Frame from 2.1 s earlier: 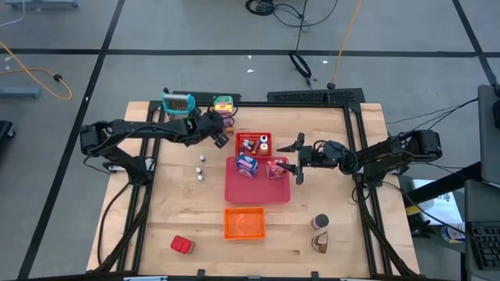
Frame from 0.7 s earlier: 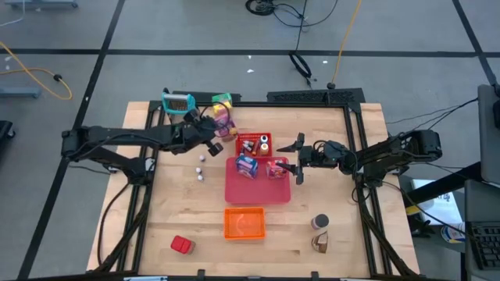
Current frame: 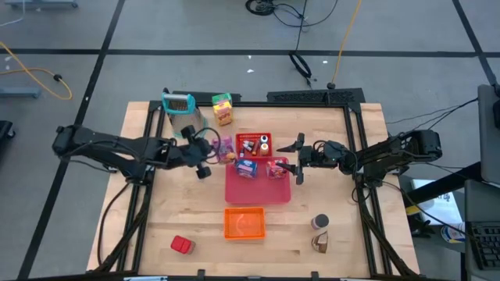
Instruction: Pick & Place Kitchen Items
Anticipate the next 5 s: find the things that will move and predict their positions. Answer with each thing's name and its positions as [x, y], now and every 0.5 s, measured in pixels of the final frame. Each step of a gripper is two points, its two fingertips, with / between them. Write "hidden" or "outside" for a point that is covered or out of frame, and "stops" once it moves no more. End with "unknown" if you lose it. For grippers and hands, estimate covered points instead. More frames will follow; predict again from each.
purple snack box: [224, 151] [220, 150] [223, 160] [232, 162] [237, 164] [241, 163] [240, 170] stops
blue carton: [247, 168] [247, 168] [248, 167] [252, 169] [257, 169] stops
robot's left gripper: [215, 147]/[215, 147] [211, 147]/[211, 147] [215, 155]/[215, 155] [225, 157]/[225, 157] [231, 158]/[231, 158] [233, 157]/[233, 157] [232, 158]/[233, 160] [230, 149]/[231, 153] [221, 124]/[226, 131] [218, 106]/[225, 115] [225, 102]/[231, 112]

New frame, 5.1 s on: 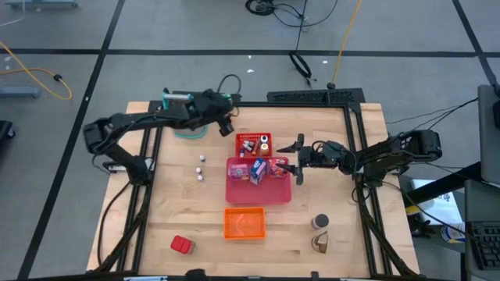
yellow snack box: hidden hidden hidden [223, 115] [223, 118] [229, 120] [238, 127] [249, 133] [255, 135] [258, 136] [262, 141]
robot's left gripper: [226, 103]/[231, 113] [226, 102]/[230, 112] [223, 105]/[226, 115] [223, 111]/[224, 112] [225, 113]/[225, 113] [227, 115]/[227, 115] [240, 125]/[240, 125] [249, 128]/[249, 128] [260, 131]/[260, 131] [262, 133]/[262, 133] [252, 121]/[253, 124]
robot's right gripper: [276, 164]/[276, 152] [276, 164]/[276, 152] [276, 164]/[276, 152] [276, 164]/[276, 152] [276, 164]/[276, 152] [276, 162]/[277, 150] [265, 148]/[269, 137] [263, 142]/[268, 131] [264, 139]/[269, 128] [266, 134]/[266, 133] [270, 130]/[270, 130]

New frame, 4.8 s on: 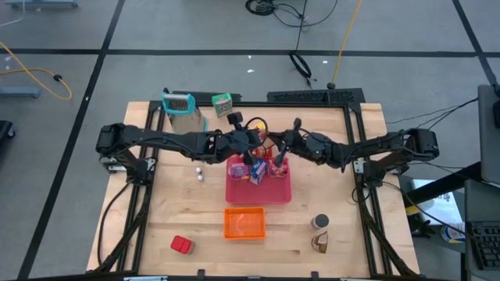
yellow snack box: [259, 136] [268, 149] [277, 162] [278, 170] [275, 174] [277, 179] [276, 183] stops
robot's left gripper: [258, 127]/[258, 128] [241, 116]/[243, 119] [231, 121]/[233, 123] [230, 125]/[231, 128] [229, 123]/[230, 125] [229, 122]/[230, 124] [230, 122]/[231, 124] [230, 123]/[231, 125] [229, 111]/[230, 113] [221, 98]/[226, 106] [221, 92]/[225, 102]
robot's right gripper: [267, 132]/[267, 132] [278, 132]/[278, 132] [285, 158]/[285, 158] [286, 166]/[286, 166] [281, 172]/[281, 172] [285, 176]/[285, 176] [284, 177]/[285, 175] [279, 178]/[283, 174] [283, 172]/[287, 166] [287, 159]/[292, 154] [281, 161]/[286, 156]

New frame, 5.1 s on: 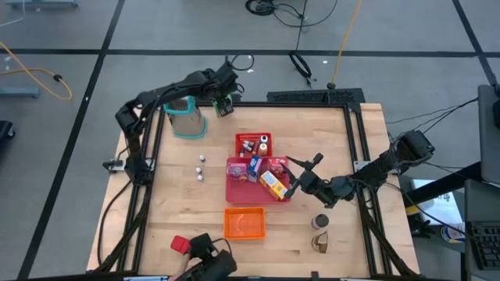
green carton: [223, 105] [222, 105] [222, 106] [222, 106] [221, 112] [223, 136] [229, 163] [237, 182] [243, 181] stops
robot's left gripper: [221, 92]/[225, 101] [220, 94]/[225, 103] [221, 99]/[225, 106] [222, 103]/[222, 103] [222, 104]/[222, 104] [223, 135]/[223, 135] [226, 159]/[226, 160] [234, 179]/[234, 179] [242, 179]/[242, 179] stops

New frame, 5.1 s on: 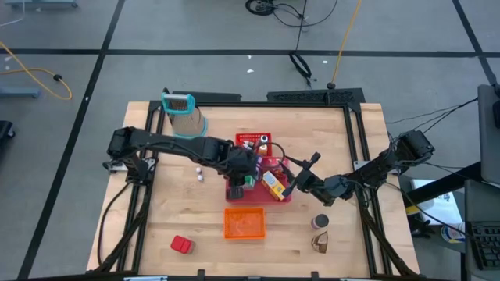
green carton: [245, 182] [248, 183] [257, 187] stops
spice jar with gray lid: [320, 222] [320, 222] [320, 222] [320, 222] [320, 222] [320, 222] [320, 222] [320, 222] [319, 222] [315, 220] [309, 215]
robot's right gripper: [280, 161]/[284, 155] [280, 161]/[284, 156] [280, 161]/[284, 156] [293, 177]/[296, 171] [320, 207]/[322, 199] [328, 224]/[330, 209] [326, 229]/[327, 214] [318, 226]/[318, 212] [318, 229]/[317, 215] [315, 226]/[314, 214] [313, 218]/[313, 206]

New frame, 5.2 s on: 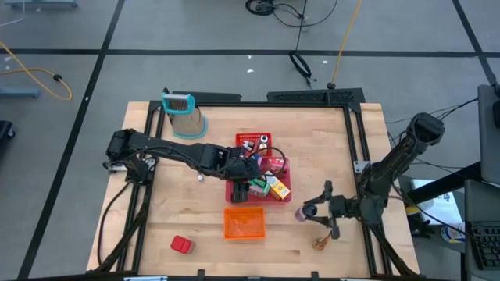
spice jar with gray lid: [306, 212] [284, 216] [265, 213] [258, 213] [256, 213] [253, 214] stops
robot's left gripper: [251, 172]/[251, 184] [246, 179]/[245, 193] [237, 179]/[236, 193] stops
robot's right gripper: [306, 217]/[305, 205] [282, 221]/[281, 208] [261, 220]/[260, 207] [253, 218]/[253, 207] [252, 218]/[251, 206] [253, 220]/[251, 204] [271, 241]/[266, 223] [306, 269]/[297, 253] [312, 262]/[305, 248] [314, 252]/[310, 240] [313, 242]/[313, 241]

